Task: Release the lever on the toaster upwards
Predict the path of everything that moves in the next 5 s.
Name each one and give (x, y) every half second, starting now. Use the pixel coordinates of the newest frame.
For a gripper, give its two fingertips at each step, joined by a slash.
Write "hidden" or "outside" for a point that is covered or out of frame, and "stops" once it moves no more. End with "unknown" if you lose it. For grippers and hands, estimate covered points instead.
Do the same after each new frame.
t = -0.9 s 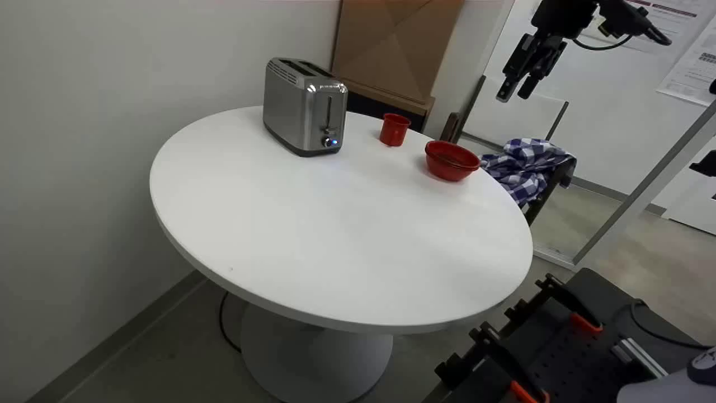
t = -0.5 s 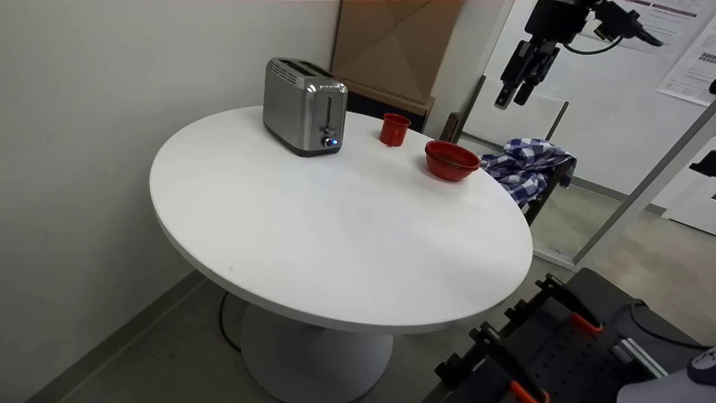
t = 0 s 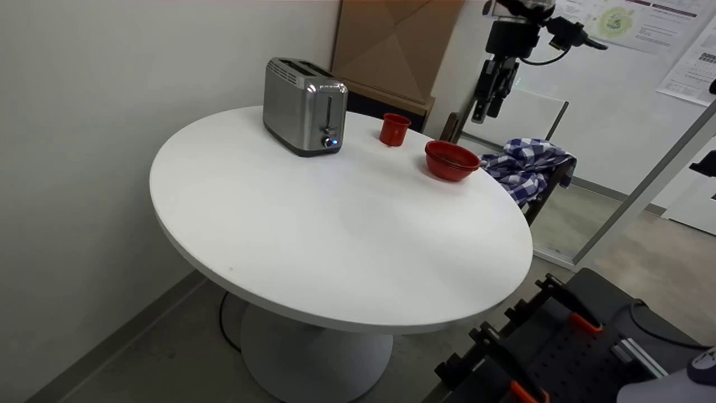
gripper: (491, 117)/(477, 123) (447, 127)/(432, 137) (420, 139)/(404, 149) (404, 138)/(384, 148) (392, 139)/(370, 148) (383, 141)/(362, 150) (375, 140)/(353, 149) (368, 141)/(346, 150) (362, 139)/(340, 148) (360, 140)/(338, 149) (356, 135)/(333, 144)

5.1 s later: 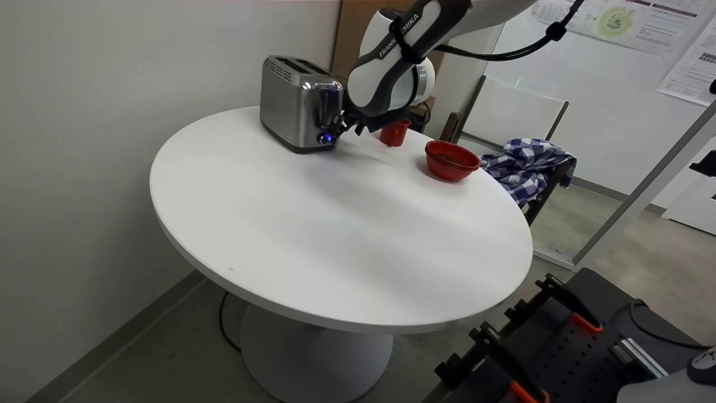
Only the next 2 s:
toaster lever: (326, 128) (328, 105) stops
gripper: (355, 133)/(333, 143) (355, 131)/(333, 140) (365, 131)/(343, 139) (385, 122)/(362, 130) (401, 126)/(376, 131)

